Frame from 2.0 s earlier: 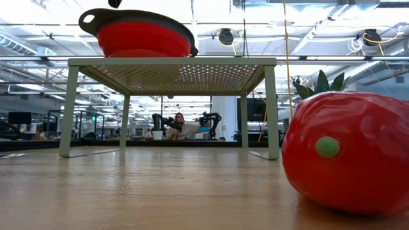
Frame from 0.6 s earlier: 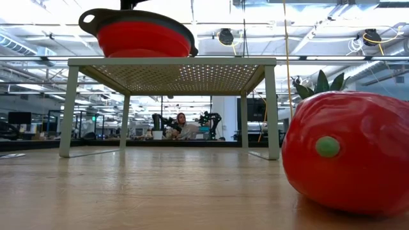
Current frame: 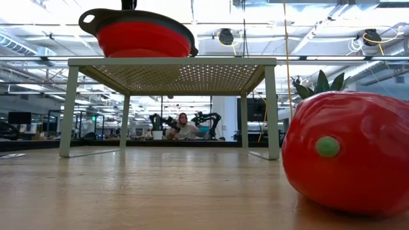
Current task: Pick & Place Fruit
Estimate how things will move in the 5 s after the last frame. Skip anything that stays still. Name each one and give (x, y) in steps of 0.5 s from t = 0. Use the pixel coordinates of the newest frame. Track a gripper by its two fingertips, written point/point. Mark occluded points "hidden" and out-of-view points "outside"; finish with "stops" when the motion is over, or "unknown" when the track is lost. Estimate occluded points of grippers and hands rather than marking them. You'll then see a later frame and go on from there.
robot's left gripper: outside outside (159, 18)/(163, 11) (155, 28)/(159, 21) (154, 30)/(158, 23) (154, 30)/(158, 23) (154, 30)/(158, 23) (155, 35)/(159, 30) (158, 37)/(160, 33) (154, 42)/(156, 40) (154, 43)/(157, 39)
robot's right gripper: outside outside outside/(199, 1) outside outside outside outside outside stops

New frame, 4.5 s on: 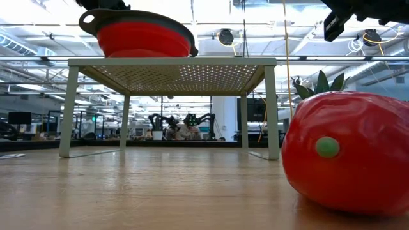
robot's left gripper: (154, 42)/(156, 40) (154, 43)/(157, 39) (152, 19)/(156, 9) outside outside outside outside (96, 7)/outside (93, 9)/outside stops

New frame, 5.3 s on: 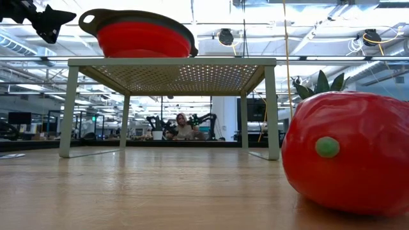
robot's left gripper: (93, 10)/outside (93, 11)/outside (93, 11)/outside (93, 11)/outside (93, 11)/outside (93, 11)/outside (93, 11)/outside (93, 11)/outside (93, 6)/outside (94, 1)/outside (94, 1)/outside

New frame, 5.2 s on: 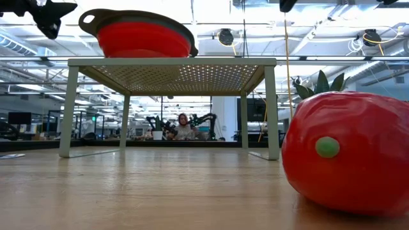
robot's left gripper: (94, 1)/outside (94, 1)/outside outside outside outside outside outside outside outside outside outside

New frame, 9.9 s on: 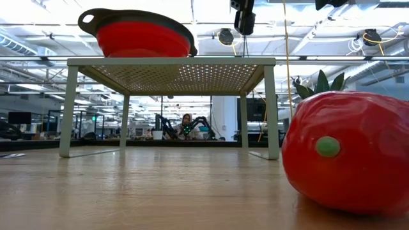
robot's left gripper: outside (172, 2)/(172, 1) (152, 24)/(152, 22) (134, 37)/(136, 34) (134, 39)/(135, 35) (136, 43)/(137, 39) (135, 42)/(137, 36) (134, 16)/(137, 7) outside outside outside

